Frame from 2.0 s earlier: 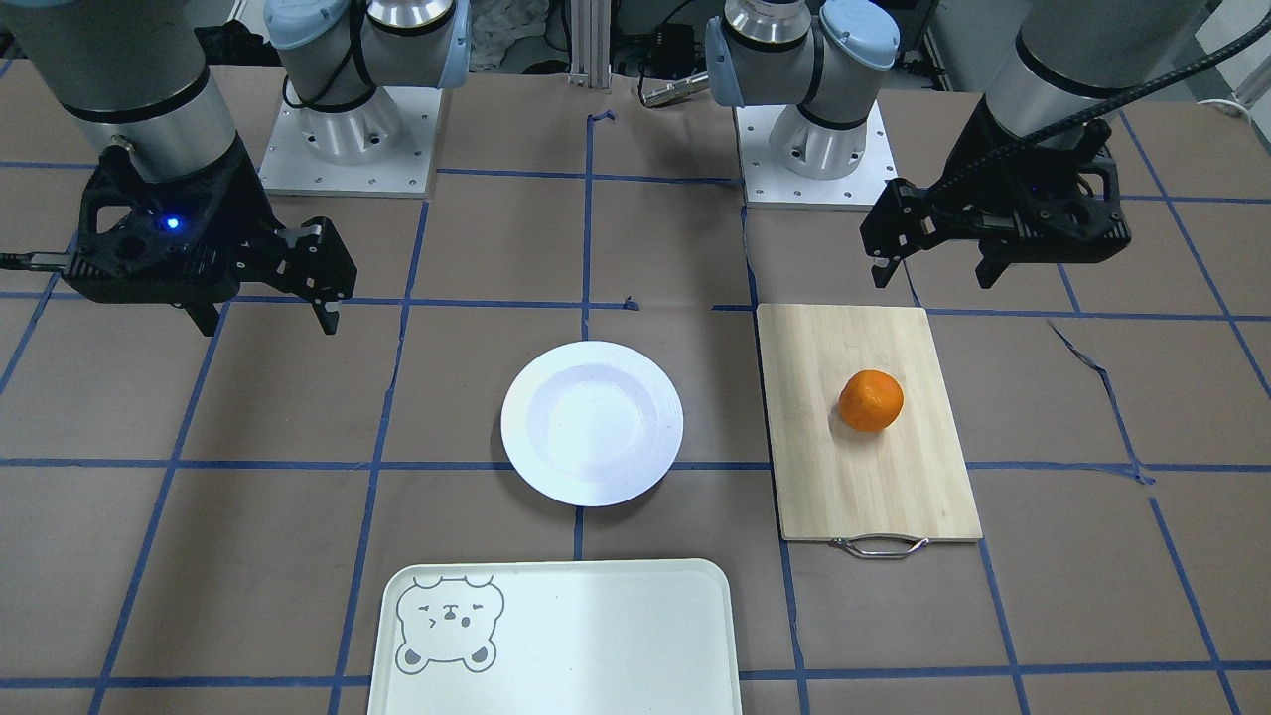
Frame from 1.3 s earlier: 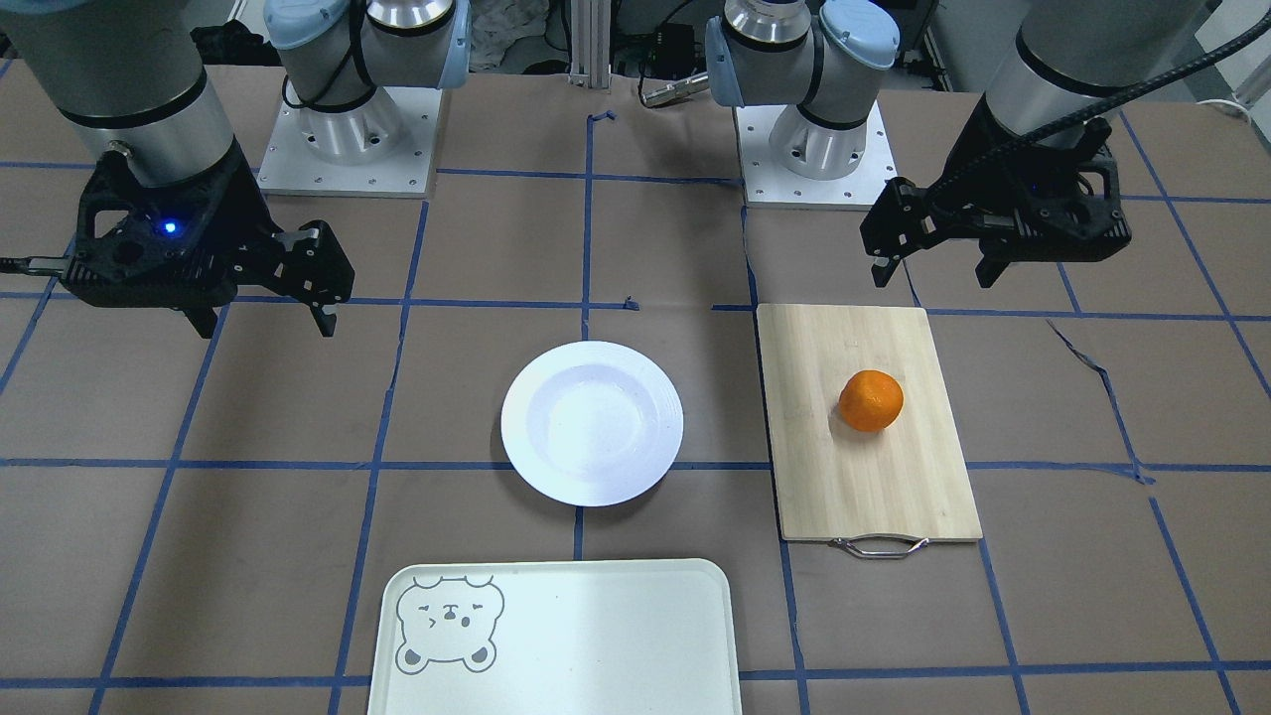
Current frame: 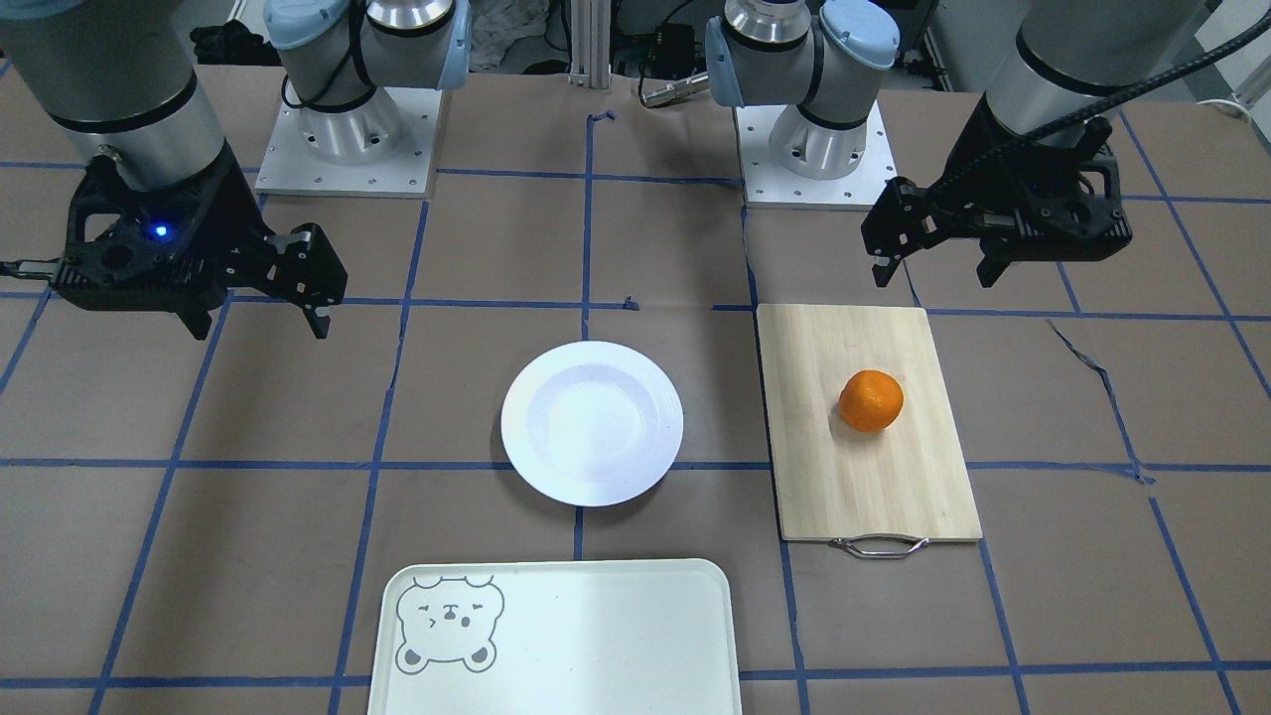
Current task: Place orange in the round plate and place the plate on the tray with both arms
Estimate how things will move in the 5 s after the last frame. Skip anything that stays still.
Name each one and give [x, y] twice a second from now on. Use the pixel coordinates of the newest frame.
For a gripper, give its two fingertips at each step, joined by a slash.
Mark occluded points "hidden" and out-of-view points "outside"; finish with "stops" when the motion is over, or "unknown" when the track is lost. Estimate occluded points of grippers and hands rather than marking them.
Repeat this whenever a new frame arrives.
orange: [870, 399] [870, 399] [870, 399] [870, 399] [870, 399] [870, 399] [870, 399] [872, 398] [874, 397] [875, 424] [822, 438]
robot's left gripper: [977, 279]/[882, 279] [978, 279]/[884, 281] [985, 294]/[896, 298] [993, 321]/[920, 332] [957, 346]/[892, 359] [925, 377]/[866, 393] [914, 390]/[857, 406] [906, 394]/[851, 410] [897, 401]/[851, 415] [909, 419]/[864, 432] [838, 457]/[789, 476]

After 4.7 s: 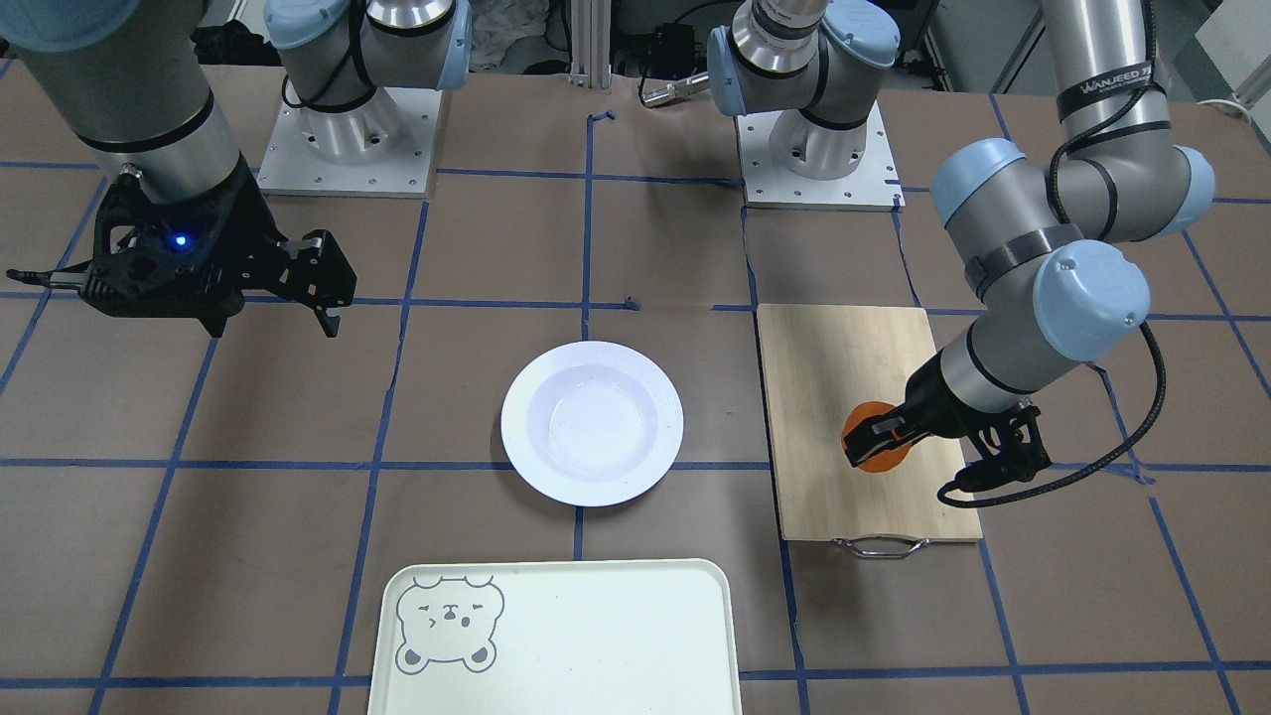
orange: [876, 435] [782, 440] [687, 446] [626, 449] [609, 449] [609, 429] [616, 408] [614, 405] [614, 405] [621, 407] [625, 413]
robot's left gripper: [898, 437]/[852, 454] [775, 465]/[724, 483] [680, 458]/[630, 475] [639, 439]/[589, 456] [628, 413]/[567, 433] [666, 436]/[595, 452] [792, 447]/[715, 465] [900, 403]/[820, 419] [930, 354]/[849, 370] [917, 320]/[833, 328] [917, 312]/[834, 320]
robot's right gripper: [331, 330]/[226, 329] [330, 330]/[226, 330] [330, 330]/[226, 329] [329, 331]/[225, 331] [331, 335]/[230, 336] [384, 360]/[299, 365] [483, 392]/[417, 392] [553, 404]/[491, 403] [564, 409]/[505, 409] [563, 414]/[520, 413] [550, 421]/[535, 419]

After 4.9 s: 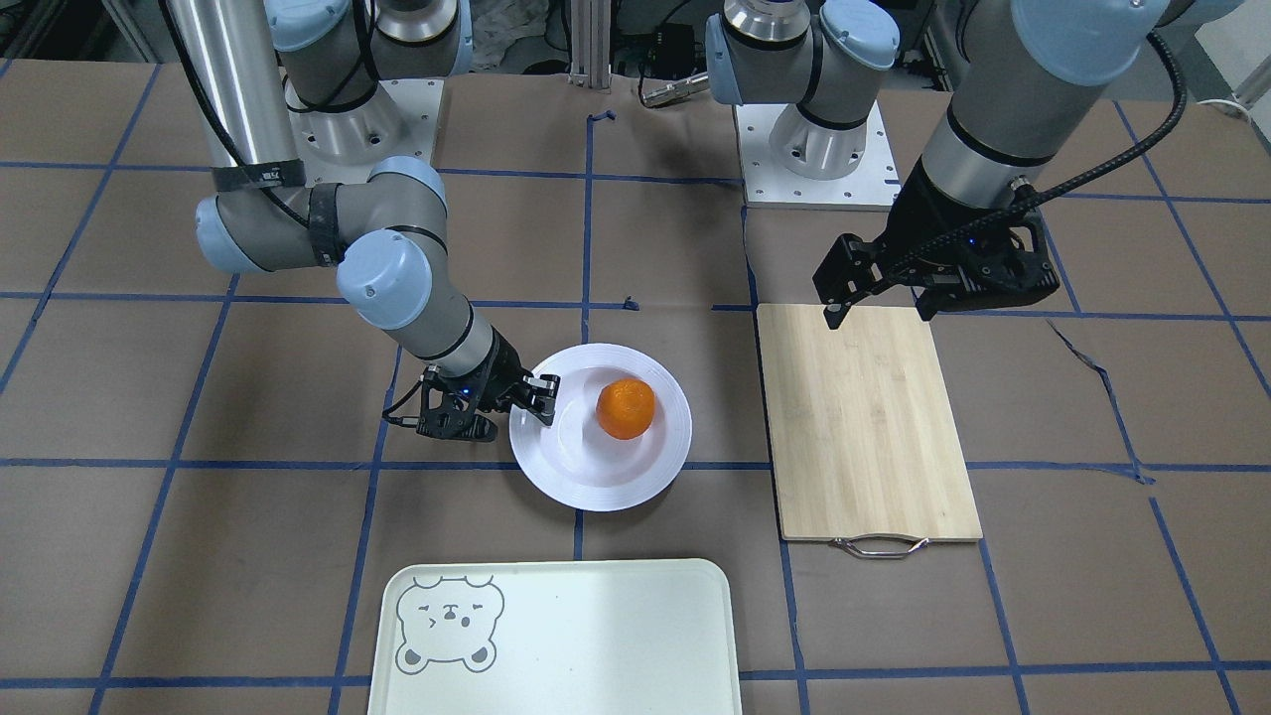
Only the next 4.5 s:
orange: [626, 409] [624, 423] [616, 459] [595, 554] [600, 663] [585, 707] stops
white round plate: [600, 427] [596, 439] [584, 463] [554, 529] [550, 643] [546, 668] stops
robot's left gripper: [917, 313]/[833, 321] [918, 311]/[834, 319] [924, 308]/[840, 317] [931, 305]/[846, 315] [946, 300]/[860, 313] [939, 292]/[851, 302] [932, 291]/[843, 296] stops
robot's right gripper: [552, 419]/[532, 418] [546, 428]/[540, 427] [527, 455]/[524, 454] [502, 504]/[499, 503] [494, 628]/[490, 627] [491, 670]/[487, 669] [454, 683]/[418, 667] [364, 631]/[282, 611] [330, 377]/[219, 372] [336, 299]/[228, 295]

